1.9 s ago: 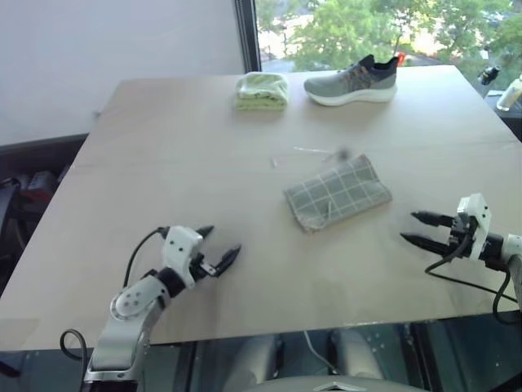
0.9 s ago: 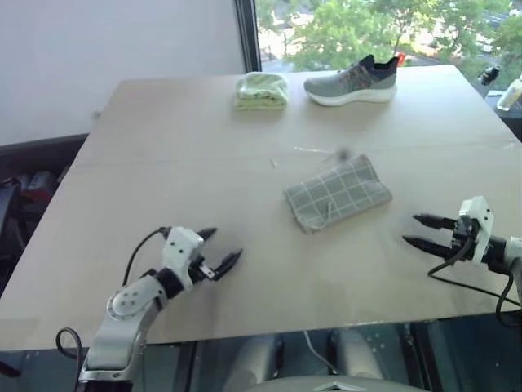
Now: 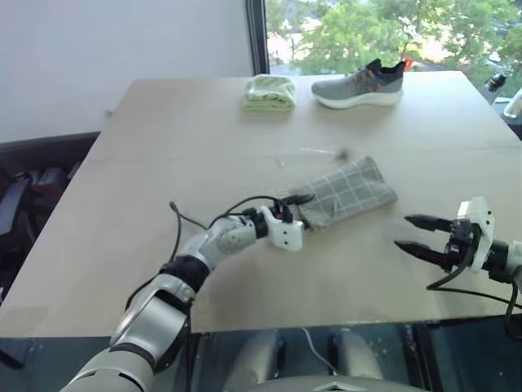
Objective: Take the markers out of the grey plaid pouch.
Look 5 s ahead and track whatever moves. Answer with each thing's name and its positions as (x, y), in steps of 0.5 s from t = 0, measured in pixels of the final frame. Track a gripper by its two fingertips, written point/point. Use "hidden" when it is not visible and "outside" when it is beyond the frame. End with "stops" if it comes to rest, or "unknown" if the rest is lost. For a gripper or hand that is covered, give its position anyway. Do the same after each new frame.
grey plaid pouch: (344, 194) (346, 187) (346, 187) (346, 188) (346, 184) (339, 180) (342, 181) (333, 180) (343, 186) (348, 189) (351, 195)
left gripper: (315, 196)/(315, 219) (310, 200)/(311, 205) (311, 201)/(312, 206) (313, 200)/(313, 206) (319, 195)/(317, 202) (316, 192)/(314, 199) (317, 200)/(315, 206) (308, 197)/(306, 204) (314, 197)/(312, 205) (321, 198)/(322, 205) (323, 202)/(327, 209)
right gripper: (404, 217)/(393, 242) (355, 207)/(341, 228) (328, 194)/(315, 211) (319, 200)/(314, 206) (334, 187)/(331, 191) (376, 170)/(372, 172) (415, 163)/(411, 166) (395, 179)/(383, 184) (372, 185)/(362, 192) (354, 185)/(347, 196) (340, 192)/(337, 204)

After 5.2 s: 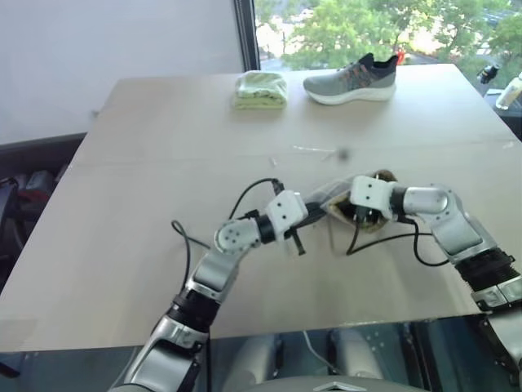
grey plaid pouch: (352, 198) (344, 185) (342, 178) (345, 180) (333, 179) (329, 178) (319, 179) (313, 181) (322, 189) (327, 194) (331, 202)
green highlighter: hidden (349, 206) (350, 207) (351, 207) (347, 203) (378, 206) (413, 208) (443, 211) (446, 212) (446, 212) hidden
left gripper: (323, 204)/(327, 211) (315, 194)/(317, 201) (312, 191)/(313, 197) (311, 195)/(314, 200) (309, 203)/(312, 208) (300, 203)/(304, 208) (289, 202)/(293, 207) (281, 203)/(285, 208) (289, 212)/(294, 216) (294, 214)/(299, 218) (300, 218)/(306, 222)
right gripper: (336, 196)/(334, 207) (331, 191)/(328, 204) (333, 191)/(329, 205) (341, 194)/(337, 208) (343, 184)/(339, 199) (376, 192)/(372, 205) (413, 201)/(409, 211) (429, 204)/(425, 212) (362, 180)/(357, 187) (342, 192)/(338, 200) (328, 200)/(324, 213)

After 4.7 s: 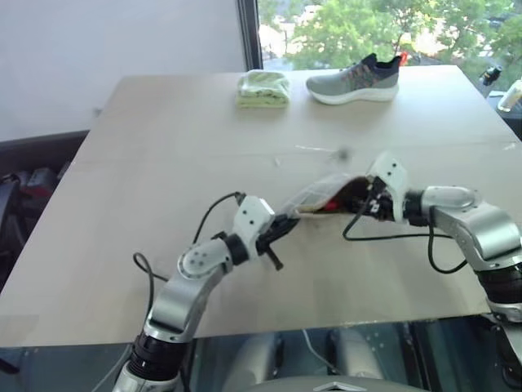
grey plaid pouch: (329, 197) (332, 205) (335, 210) (340, 205) (346, 203) (348, 206) (346, 203) (344, 197) (348, 198) (354, 202) (359, 202)
left gripper: (296, 216)/(301, 219) (303, 220)/(309, 224) (303, 224)/(309, 228) (301, 221)/(307, 225) (299, 214)/(304, 217) (300, 214)/(305, 217) (304, 214)/(309, 217) (306, 213)/(311, 216) (311, 213)/(316, 216) (318, 214)/(322, 218) (322, 215)/(327, 219)
right gripper: (336, 194)/(331, 207) (322, 203)/(319, 217) (322, 210)/(319, 222) (336, 212)/(333, 224) (348, 217)/(345, 226) (351, 205)/(346, 214) (351, 160)/(341, 171) (363, 169)/(351, 187) (362, 194)/(352, 212) (346, 198)/(339, 211) (338, 202)/(334, 213)

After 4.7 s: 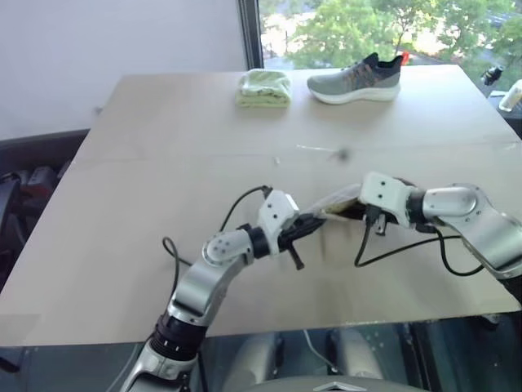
grey plaid pouch: (359, 201) (359, 202) (360, 204) (363, 196) (340, 199) (280, 175) (259, 167) (251, 167) (239, 168) (234, 170) (235, 170)
red and black marker: hidden hidden hidden hidden (381, 188) (311, 183) (294, 183) (295, 185) (288, 184) (294, 180) (298, 177)
left gripper: (321, 216)/(327, 220) (322, 214)/(327, 218) (323, 212)/(328, 216) (321, 198)/(326, 202) (292, 198)/(297, 201) (251, 193)/(256, 197) (237, 191)/(241, 195) (231, 193)/(236, 197) (222, 195)/(227, 199) (217, 197)/(221, 201) (216, 196)/(221, 200)
right gripper: (341, 202)/(336, 213) (335, 202)/(333, 212) (330, 203)/(329, 211) (341, 201)/(341, 208) (375, 188)/(373, 198) (416, 161)/(413, 167) (406, 156)/(401, 163) (314, 171)/(301, 186) (288, 172)/(276, 188) (355, 180)/(345, 194) (320, 173)/(304, 187)

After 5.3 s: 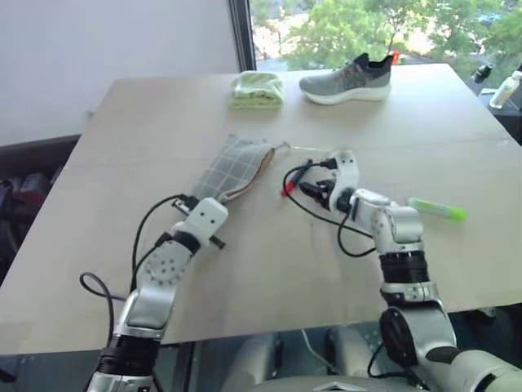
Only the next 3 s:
grey plaid pouch: (234, 170) (233, 171) (232, 172) (233, 173) (227, 174) (216, 178) (205, 181)
green highlighter: (436, 209) (428, 206) (423, 205) (429, 208) (432, 207) (434, 209) (436, 210)
red and black marker: (297, 177) (290, 179) (288, 174) (325, 169) (390, 163) (416, 169) (442, 174)
left gripper: (216, 196)/(221, 200) (217, 197)/(222, 201) (218, 199)/(223, 203) (218, 200)/(223, 204) (212, 204)/(221, 211) (198, 214)/(216, 230) (184, 224)/(211, 248)
right gripper: (315, 174)/(299, 185) (296, 170)/(279, 180) (285, 168)/(273, 174) (319, 164)/(313, 168) (379, 163)/(371, 170) (386, 176)/(373, 189) (393, 189)/(376, 208)

